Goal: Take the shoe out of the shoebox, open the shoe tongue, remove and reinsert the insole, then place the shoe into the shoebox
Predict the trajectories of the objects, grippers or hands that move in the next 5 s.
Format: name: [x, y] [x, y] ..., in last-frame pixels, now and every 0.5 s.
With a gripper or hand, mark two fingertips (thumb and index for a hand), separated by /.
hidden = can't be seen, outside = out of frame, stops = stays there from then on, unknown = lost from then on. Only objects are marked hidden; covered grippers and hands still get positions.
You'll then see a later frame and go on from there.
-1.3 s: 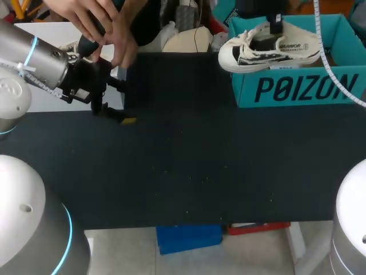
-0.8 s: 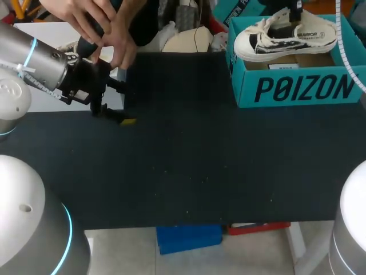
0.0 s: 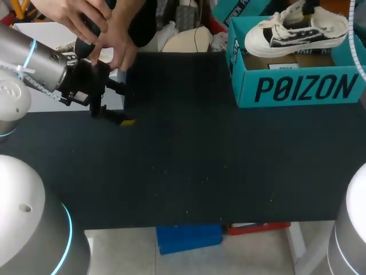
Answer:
black and white canvas shoe: [297, 32] [296, 32] [295, 39] [294, 47] [296, 47] [299, 43] [298, 49] [293, 58] [290, 66] [288, 73] [288, 75]
hand on the left: [110, 15]/[106, 32] [114, 16]/[110, 32] outside outside outside [153, 5]/[149, 16] [185, 1]/[181, 7] outside outside outside outside
hand on the right: [93, 64]/[112, 69] [94, 64]/[114, 68] [122, 39]/[134, 46] [150, 15]/[153, 25] outside outside outside outside outside outside outside
robot's right gripper: [304, 18]/[304, 17] [304, 19]/[304, 19] [303, 27]/[303, 27] [301, 39]/[301, 39] [302, 42]/[302, 41] [307, 34]/[307, 33] [305, 41]/[304, 41] [299, 53]/[299, 53] [292, 63]/[292, 63] [289, 71]/[289, 71] [294, 66]/[292, 60]

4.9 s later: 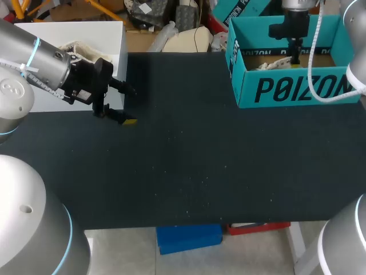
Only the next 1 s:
robot's right gripper: [293, 70]/[290, 66] [302, 41]/[303, 30] [293, 13]/[298, 3]

